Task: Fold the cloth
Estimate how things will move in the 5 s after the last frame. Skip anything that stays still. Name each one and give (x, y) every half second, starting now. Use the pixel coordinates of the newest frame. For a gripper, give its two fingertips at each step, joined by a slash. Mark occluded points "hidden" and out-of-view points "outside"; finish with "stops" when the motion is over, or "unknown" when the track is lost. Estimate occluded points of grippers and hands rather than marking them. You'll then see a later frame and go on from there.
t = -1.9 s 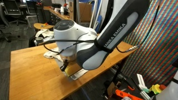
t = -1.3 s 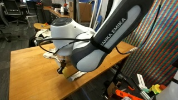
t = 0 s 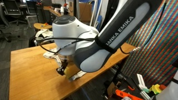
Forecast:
gripper: (72, 71)/(66, 75) (79, 63)/(69, 70) (82, 61)/(73, 68) (82, 61)/(73, 67) (83, 58)/(74, 64) (85, 62)/(77, 68) (85, 63)/(77, 69) (87, 60)/(79, 65) (87, 60)/(80, 66) (84, 54)/(76, 59) (71, 42)/(61, 46)

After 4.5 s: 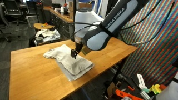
gripper: (83, 53)/(75, 58) (71, 42)/(60, 46) (61, 40)/(49, 45) (59, 45)/(48, 48) (58, 51)/(48, 52) (60, 49)/(51, 50) (62, 47)/(55, 47) (65, 47)/(56, 47) (64, 47)/(59, 47) (65, 46)/(62, 46) (66, 46)/(65, 46)

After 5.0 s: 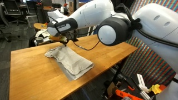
gripper: (66, 46)/(65, 46) (67, 45)/(66, 45) (68, 45)/(67, 45) (69, 45)/(68, 45) (75, 43)/(72, 42) (75, 39)/(68, 37) (67, 38)/(58, 37) (58, 47)/(47, 49) (55, 51)/(44, 54) (53, 53)/(48, 55) (53, 53)/(53, 53)

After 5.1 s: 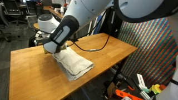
gripper: (54, 53)/(54, 53) (56, 49)/(56, 49) (57, 49)/(55, 49) (61, 47)/(53, 47) (67, 44)/(57, 44) (66, 43)/(56, 44) (69, 45)/(59, 45) (69, 51)/(59, 52) (71, 49)/(62, 49) (72, 49)/(63, 49) (74, 48)/(66, 47)

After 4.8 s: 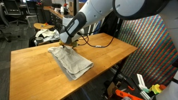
gripper: (73, 49)/(64, 48) (76, 47)/(68, 45) (79, 45)/(72, 44) (81, 43)/(73, 42) (82, 44)/(74, 44) (83, 52)/(74, 55) (78, 57)/(69, 60) (75, 63)/(66, 67) (77, 62)/(68, 68) (79, 66)/(70, 72) (77, 57)/(68, 62)

